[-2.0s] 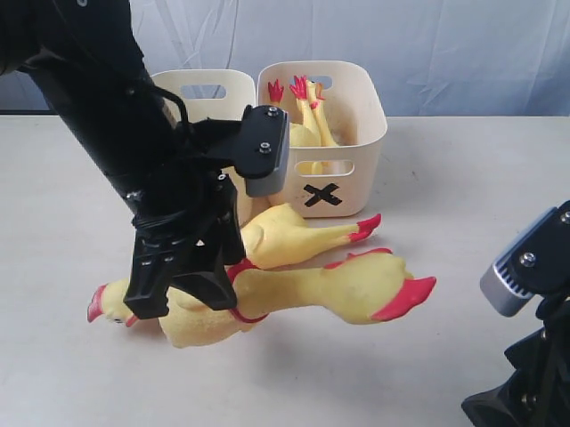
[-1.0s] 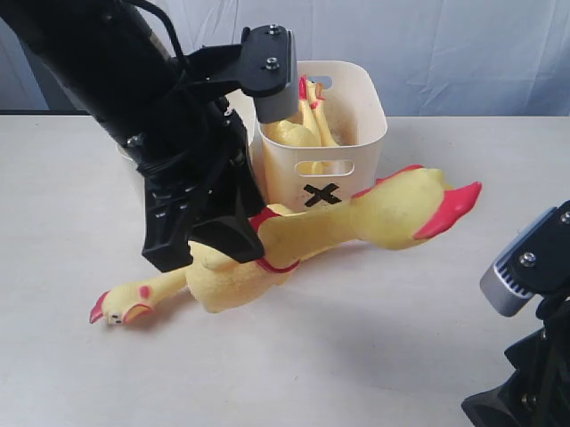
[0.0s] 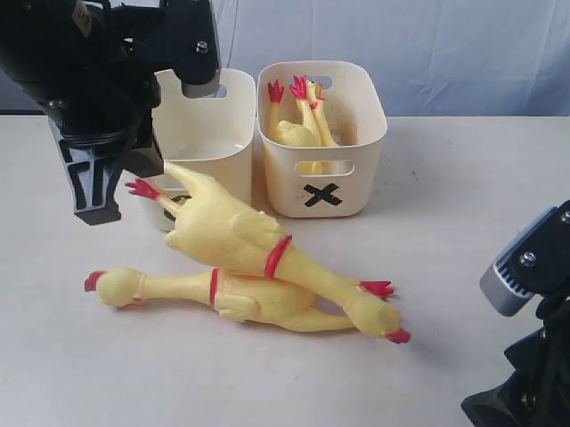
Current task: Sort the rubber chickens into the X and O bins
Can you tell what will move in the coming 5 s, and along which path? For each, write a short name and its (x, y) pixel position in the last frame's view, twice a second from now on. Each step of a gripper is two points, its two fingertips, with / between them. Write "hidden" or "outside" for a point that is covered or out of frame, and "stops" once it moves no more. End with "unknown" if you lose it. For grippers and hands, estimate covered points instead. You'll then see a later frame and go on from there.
yellow rubber chicken: (259, 249) (264, 231) (261, 230) (261, 230) (261, 230) (261, 230) (261, 230) (261, 232) (254, 237) (265, 215) (282, 186)
robot's left gripper: (151, 168)/(151, 169) (172, 180)/(172, 181) (208, 198)/(208, 212) (220, 201)/(221, 238) (195, 198)/(201, 233) (189, 190)/(200, 235) (189, 201)/(199, 246) (196, 213)/(204, 251) (189, 237)/(191, 248) (172, 212)/(174, 222) (200, 208)/(204, 218)

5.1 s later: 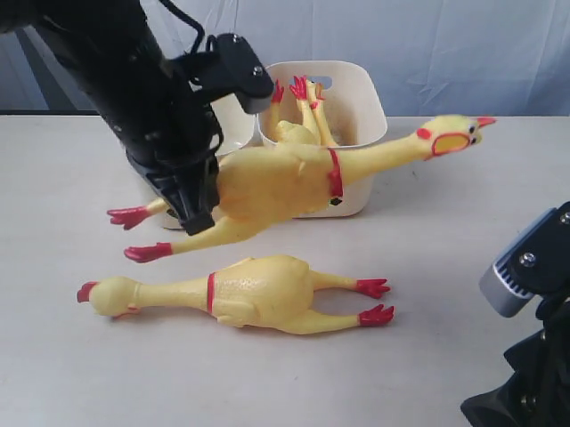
yellow rubber chicken: (285, 181) (243, 33) (211, 18) (208, 44) (201, 76) (204, 102) (213, 122) stops
robot's left gripper: (203, 191)/(207, 201) (197, 25)/(206, 28) (195, 35)/(203, 36) (197, 83)/(204, 84) (177, 113)/(184, 114) (164, 127)/(180, 132) (170, 119)/(194, 123) (162, 88)/(185, 99) (198, 144)/(211, 162) (211, 248)/(204, 298) (197, 255)/(188, 306)

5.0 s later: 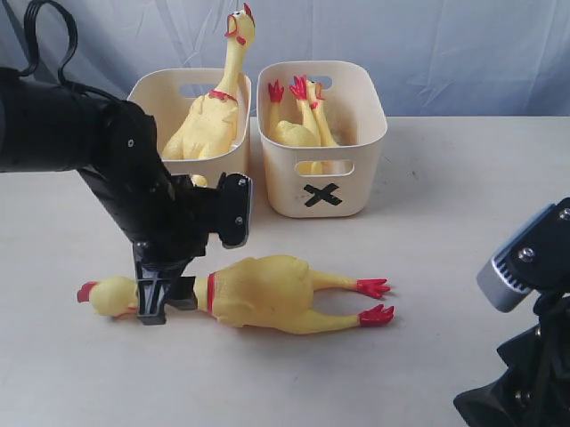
yellow rubber chicken: (243, 296) (243, 296) (241, 306) (240, 317) (237, 286) (250, 261) (266, 180) (245, 121) (215, 72) (185, 22) (184, 58)
robot's left gripper: (197, 255)/(188, 306) (202, 274)/(195, 323) (201, 288)/(196, 319) (197, 306)/(193, 337) (209, 272)/(208, 303) (222, 258)/(223, 288) (235, 184)/(244, 213) (206, 56)/(229, 78) (165, 23)/(193, 33) (166, 26)/(191, 31) (170, 73)/(192, 78)

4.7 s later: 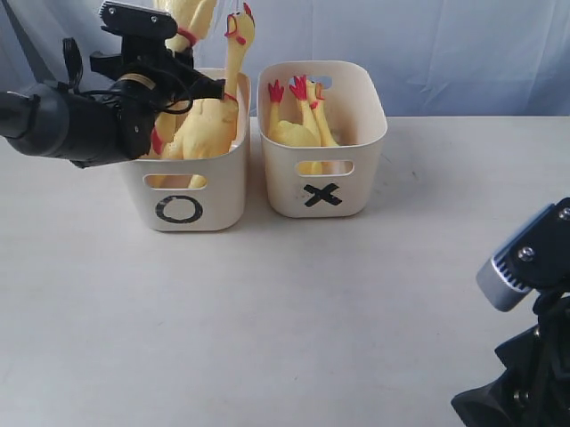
yellow rubber chicken: (183, 49) (185, 64) (188, 79) (188, 81) (188, 81) (187, 80) (185, 75) (184, 84) stops
robot's left gripper: (168, 51)/(192, 56) (171, 85)/(194, 89) (174, 105)/(196, 109) (176, 108)/(197, 111) (175, 108)/(198, 112) (169, 107)/(204, 113) (165, 87)/(202, 94) (166, 88)/(203, 97) (159, 58)/(198, 68) (184, 76)/(185, 76) (113, 142)/(113, 142)
robot's right gripper: (461, 413)/(503, 361) (461, 413)/(503, 362) (461, 413)/(503, 362) (461, 413)/(503, 362) (461, 413)/(503, 362) (461, 413)/(503, 362) (461, 413)/(503, 362) (461, 413)/(503, 362) (461, 413)/(503, 362) (446, 395)/(489, 345) (420, 354)/(464, 309)

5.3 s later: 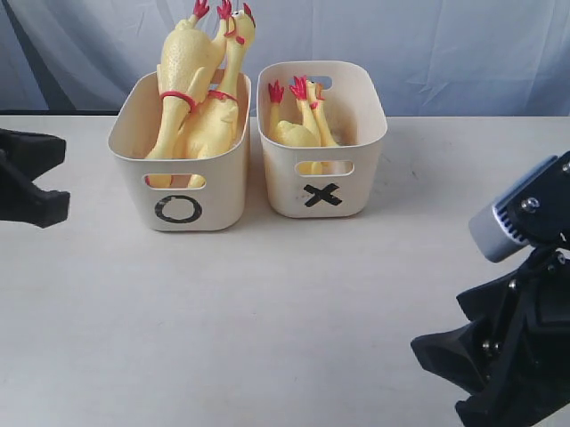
robot's left gripper: (62, 149)/(62, 150) (3, 158)/(4, 158) (5, 168)/(6, 169) outside outside outside outside outside outside outside outside
robot's right gripper: (419, 355)/(463, 309) (507, 256)/(561, 241) outside outside outside outside outside outside outside outside outside

